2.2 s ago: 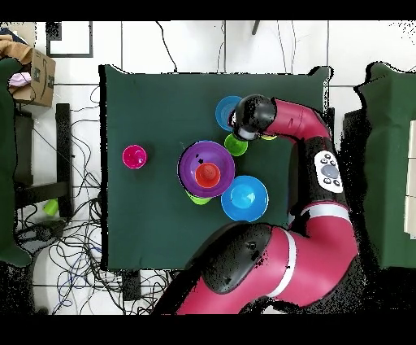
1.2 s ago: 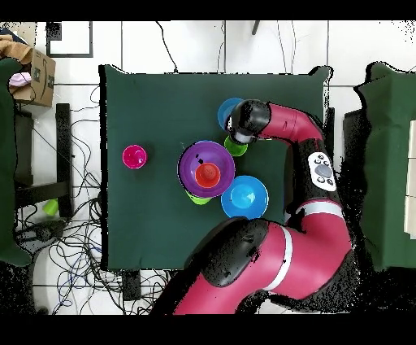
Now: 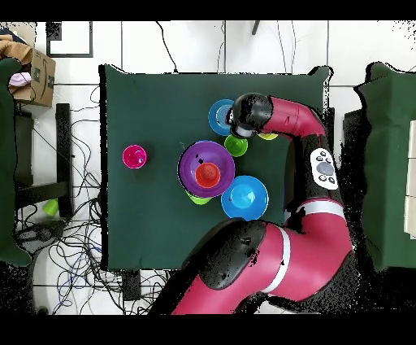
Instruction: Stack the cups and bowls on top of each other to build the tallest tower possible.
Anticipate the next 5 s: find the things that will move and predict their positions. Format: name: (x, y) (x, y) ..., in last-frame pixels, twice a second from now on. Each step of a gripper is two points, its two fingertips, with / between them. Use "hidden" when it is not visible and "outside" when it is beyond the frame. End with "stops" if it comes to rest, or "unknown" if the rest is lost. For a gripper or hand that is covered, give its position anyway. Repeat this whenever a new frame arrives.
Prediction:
translucent blue bowl: (226, 117) (225, 119) (224, 121) (226, 120) (229, 114) (230, 108) (229, 107) (223, 110) (213, 121) (207, 133) (215, 137)
gripper: (240, 122)/(240, 122) (240, 123)/(240, 123) (239, 125)/(239, 125) (241, 124)/(241, 124) (246, 118)/(246, 118) (251, 111)/(251, 111) (251, 112)/(251, 112) (247, 113)/(247, 113) (234, 127)/(234, 127) (227, 140)/(227, 140) (240, 145)/(240, 145)

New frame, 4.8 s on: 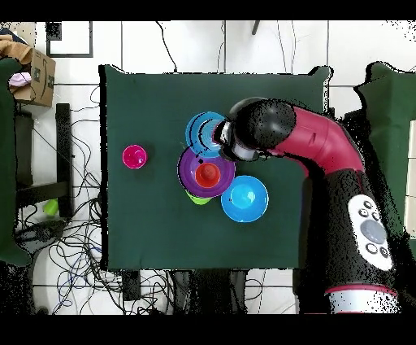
translucent blue bowl: (209, 135) (222, 139) (215, 156) (210, 165) (209, 164) (208, 160) (206, 159) (205, 159) (205, 159) (204, 160) (203, 162)
gripper: (231, 142)/(231, 142) (243, 149)/(243, 149) (234, 167)/(234, 167) (228, 177)/(228, 177) (228, 173)/(228, 173) (227, 168)/(227, 168) (223, 167)/(223, 167) (223, 167)/(223, 167) (223, 167)/(223, 167) (222, 167)/(222, 167) (220, 170)/(220, 170)

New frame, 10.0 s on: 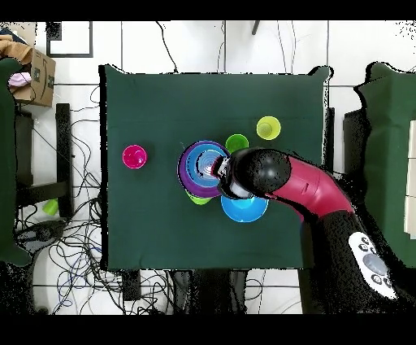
gripper: (225, 173)/(225, 173) (224, 174)/(224, 174) (222, 178)/(222, 178) (222, 178)/(222, 178) (222, 178)/(222, 178) (217, 176)/(226, 180) (215, 175)/(228, 181) (216, 175)/(229, 181) (213, 180)/(227, 185) (240, 158)/(255, 163) (261, 147)/(276, 153)

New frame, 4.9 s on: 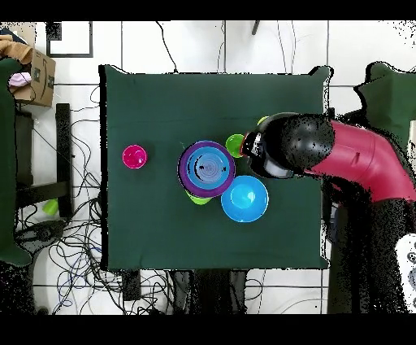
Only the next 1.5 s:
gripper: (258, 149)/(273, 155) (261, 148)/(276, 153) (255, 149)/(270, 154) (249, 145)/(263, 150)

